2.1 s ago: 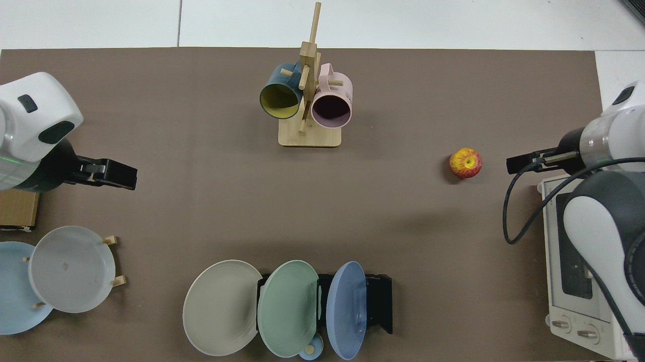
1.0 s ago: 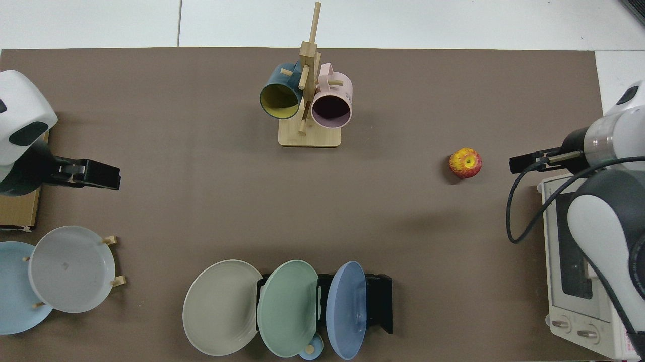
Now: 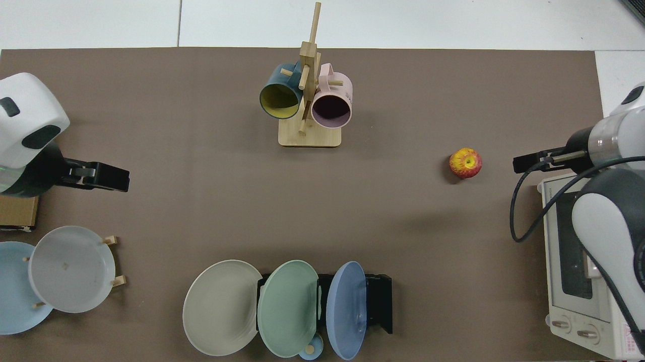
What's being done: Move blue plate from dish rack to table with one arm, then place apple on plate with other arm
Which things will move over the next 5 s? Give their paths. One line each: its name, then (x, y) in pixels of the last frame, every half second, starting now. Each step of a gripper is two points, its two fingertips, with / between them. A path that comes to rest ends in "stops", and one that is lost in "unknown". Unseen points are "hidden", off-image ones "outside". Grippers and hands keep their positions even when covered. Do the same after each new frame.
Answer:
blue plate: (347, 310) (347, 310) (347, 310) (347, 310) (347, 310) (347, 310) (348, 312) (341, 292) (290, 239) (277, 197) (279, 185)
red-yellow apple: (465, 163) (465, 163) (465, 163) (465, 163) (465, 163) (465, 163) (465, 163) (465, 163) (465, 163) (460, 157) (474, 147)
robot's left gripper: (124, 185)/(66, 181) (178, 201)/(124, 191) (276, 229)/(226, 218) (330, 272)/(285, 260) (356, 309)/(315, 298) (354, 315)/(333, 312) (345, 307)/(335, 306) (329, 287)/(326, 287) (272, 234)/(268, 234) (252, 191)/(250, 191) (253, 182)/(252, 183)
robot's right gripper: (566, 161)/(519, 167) (566, 161)/(519, 167) (566, 160)/(519, 167) (566, 160)/(519, 167) (573, 157)/(525, 165) (537, 131)/(493, 136) (479, 134)/(444, 141) (477, 152)/(444, 158) (474, 156)/(450, 161) (467, 145)/(442, 149) (485, 136)/(457, 140)

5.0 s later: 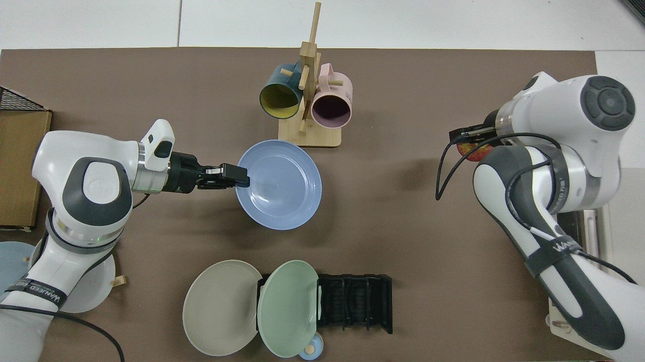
blue plate: (279, 185) (299, 188) (312, 192) (322, 195) stops
red-yellow apple: (474, 147) (472, 154) (451, 163) (433, 168) (378, 184) (330, 203) (321, 205) stops
robot's left gripper: (253, 182)/(252, 183) (285, 184)/(284, 185) (295, 188)/(287, 189) (295, 189)/(281, 190) (259, 183)/(236, 179) (195, 180)/(149, 167) (149, 203)/(95, 194) (142, 196)/(87, 187) (126, 184)/(69, 177) (120, 183)/(63, 177) (117, 183)/(59, 177)
robot's right gripper: (485, 136)/(457, 140) (494, 137)/(464, 141) (456, 154)/(427, 156) (448, 158)/(419, 159) (388, 176)/(360, 176) (341, 194)/(315, 194) (333, 198)/(307, 199) (340, 189)/(304, 189) (415, 150)/(373, 149) (546, 155)/(496, 160) (562, 162)/(513, 170)

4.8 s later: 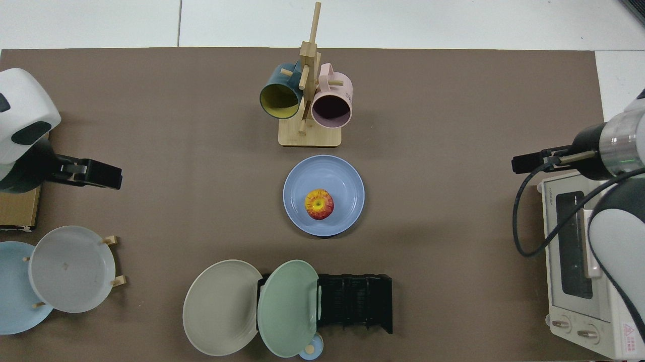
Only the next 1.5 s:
robot's right gripper: (566, 160)/(516, 167) (565, 170)/(515, 176) (576, 172)/(525, 176) unknown

